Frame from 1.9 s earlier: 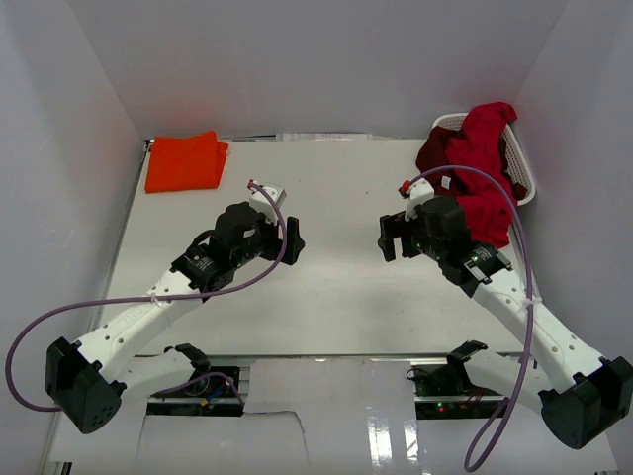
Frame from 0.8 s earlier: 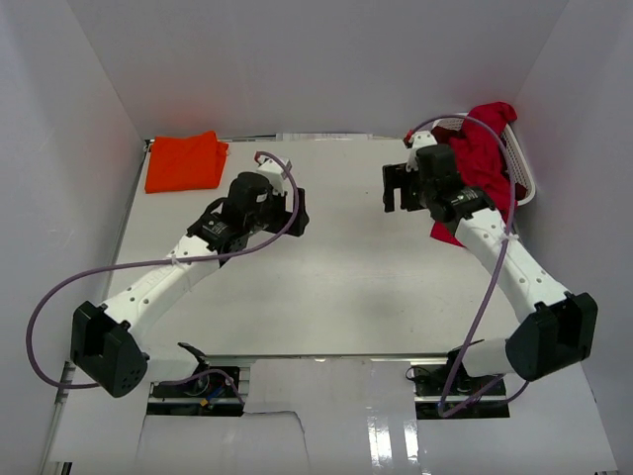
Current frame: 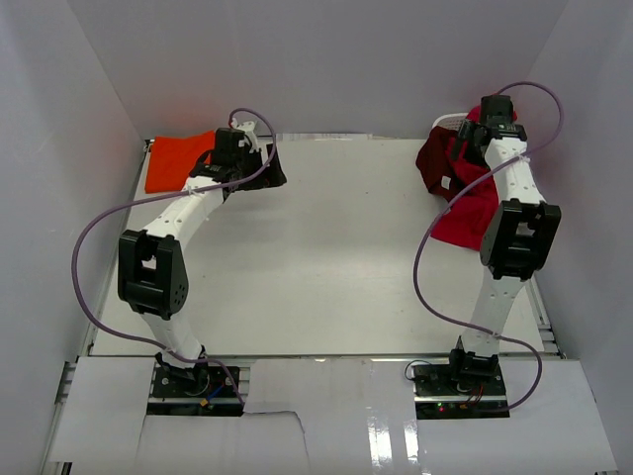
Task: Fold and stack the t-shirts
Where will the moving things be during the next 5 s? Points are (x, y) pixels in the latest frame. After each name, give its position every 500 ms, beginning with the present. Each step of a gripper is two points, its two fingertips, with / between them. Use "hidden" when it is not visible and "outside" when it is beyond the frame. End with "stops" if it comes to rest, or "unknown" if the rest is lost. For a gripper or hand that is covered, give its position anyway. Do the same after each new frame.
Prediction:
crimson red t-shirt: (475, 180) (475, 180) (475, 180) (475, 179) (475, 179) (470, 177) (460, 168) (438, 160) (402, 171) (360, 207) (328, 242)
robot's left gripper: (258, 182)/(284, 180) (253, 187)/(279, 183) (256, 189)/(282, 185) (256, 189)/(282, 185) (257, 193)/(283, 190) (260, 196)/(285, 192) (261, 191)/(286, 188) (259, 186)/(286, 183) (253, 186)/(281, 183) (243, 184)/(272, 180) (237, 186)/(266, 182)
robot's right gripper: (457, 161)/(486, 170) (461, 175)/(489, 184) (468, 173)/(492, 181) (479, 178)/(480, 178) (475, 161)/(475, 161) (438, 160)/(438, 160) (414, 137)/(414, 137) (409, 106)/(409, 106) (380, 110)/(380, 110) (332, 157)/(332, 157) (339, 162)/(339, 162)

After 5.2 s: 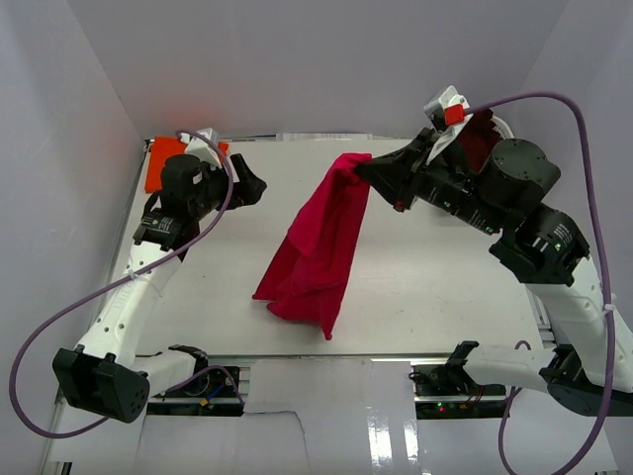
crimson red t-shirt: (318, 252) (343, 289) (349, 284) (352, 284) (356, 282) stops
robot's left gripper: (235, 188)/(265, 184) (237, 199)/(266, 195) (240, 202)/(268, 199) (241, 205)/(269, 202) (242, 206)/(270, 203) (243, 208)/(271, 206) (244, 210)/(272, 207) (244, 214)/(272, 211) stops
robot's right gripper: (356, 163)/(356, 163) (370, 221)/(370, 221) (384, 212)/(384, 212) (411, 221)/(411, 221) (411, 226)/(442, 228) (383, 197)/(410, 194) (364, 202)/(387, 197) (359, 217)/(380, 211) (358, 220)/(377, 214) (363, 221)/(374, 217) (367, 218)/(367, 218)

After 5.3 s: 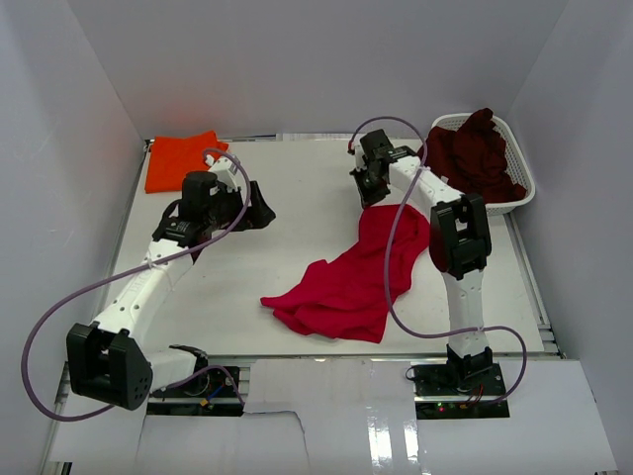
crimson red t-shirt: (358, 278) (355, 271) (355, 267) (356, 265) (358, 263) (358, 262) (358, 261) (360, 259) (358, 244) (353, 232) (347, 221)
robot's left gripper: (247, 216)/(274, 215) (273, 200)/(297, 208) (318, 204)/(329, 220) (334, 209)/(340, 226) (341, 231)/(345, 243) (342, 239)/(346, 249) (342, 246)/(344, 251) (335, 252)/(335, 252) (349, 208)/(349, 208) (349, 201)/(349, 201) (343, 181)/(343, 181)
robot's right gripper: (364, 206)/(364, 206) (376, 163)/(376, 163) (398, 151)/(398, 151) (404, 152)/(404, 152) (406, 151)/(406, 151) (404, 150)/(404, 150) (404, 149)/(404, 149) (405, 149)/(405, 149) (405, 152)/(405, 152) (407, 154)/(407, 154) (407, 167)/(407, 167)

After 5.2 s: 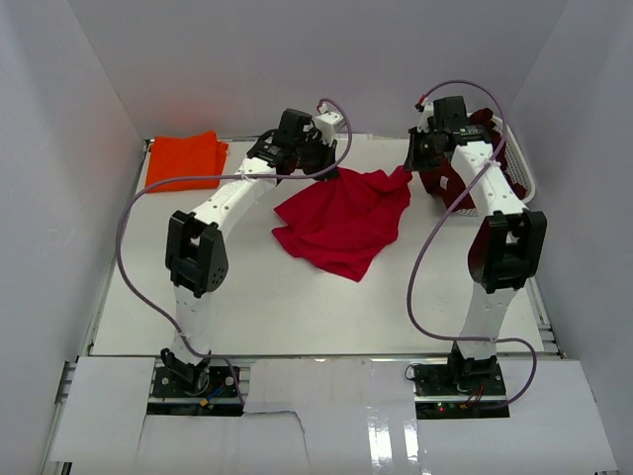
crimson red t-shirt: (345, 218) (331, 234) (324, 262) (331, 273) (347, 268) (364, 267) stops
robot's left gripper: (339, 175)/(339, 175) (322, 200)/(322, 200) (291, 214)/(291, 214) (319, 230)/(319, 230) (348, 238)/(348, 238) (371, 230)/(371, 230) (372, 214)/(383, 220) (312, 189)/(318, 193) (318, 217)/(323, 219) (327, 234)/(331, 235) (332, 242)/(336, 244)
robot's right gripper: (404, 169)/(404, 169) (356, 170)/(356, 170) (370, 198)/(370, 198) (378, 192)/(378, 192) (453, 190)/(453, 190) (481, 204)/(481, 204) (478, 207)/(478, 207) (472, 207)/(472, 207) (469, 207)/(469, 207) stops

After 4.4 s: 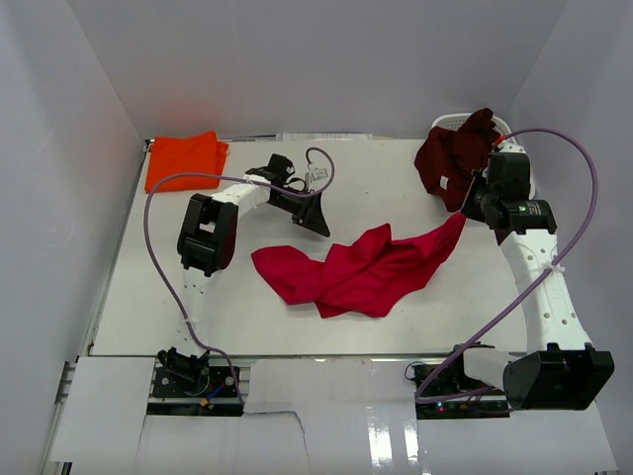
robot's left gripper: (326, 233)/(331, 234) (332, 241)/(336, 243) (337, 253)/(337, 253) (330, 244)/(330, 244) (325, 210)/(325, 210) (342, 251)/(342, 251) (324, 263)/(324, 263) (351, 274)/(351, 274) (367, 288)/(367, 288) (365, 298)/(383, 306) (362, 267)/(382, 279)
robot's right gripper: (468, 207)/(468, 207) (467, 207)/(467, 207) (466, 207)/(466, 207) (463, 211)/(463, 211) (461, 212)/(461, 212) stops

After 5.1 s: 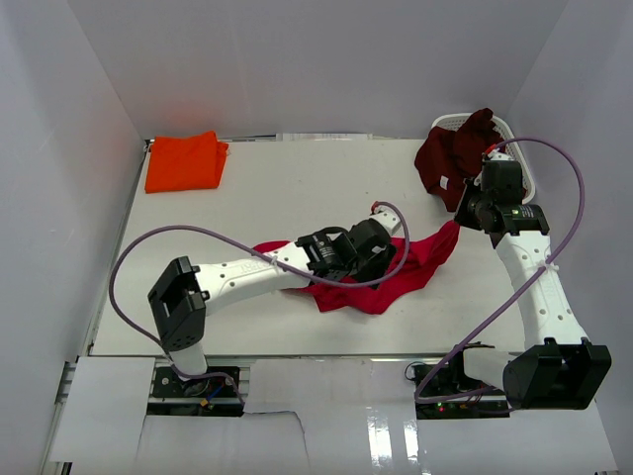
robot's left gripper: (361, 265)/(381, 278) (367, 279)/(376, 298) (370, 258)/(371, 273) (362, 285)/(362, 295) (359, 292)/(360, 299) (344, 305)/(345, 312) (348, 288)/(350, 300) (339, 275)/(341, 286) (335, 296)/(336, 312) (335, 298)/(335, 314) (339, 310)/(338, 326)

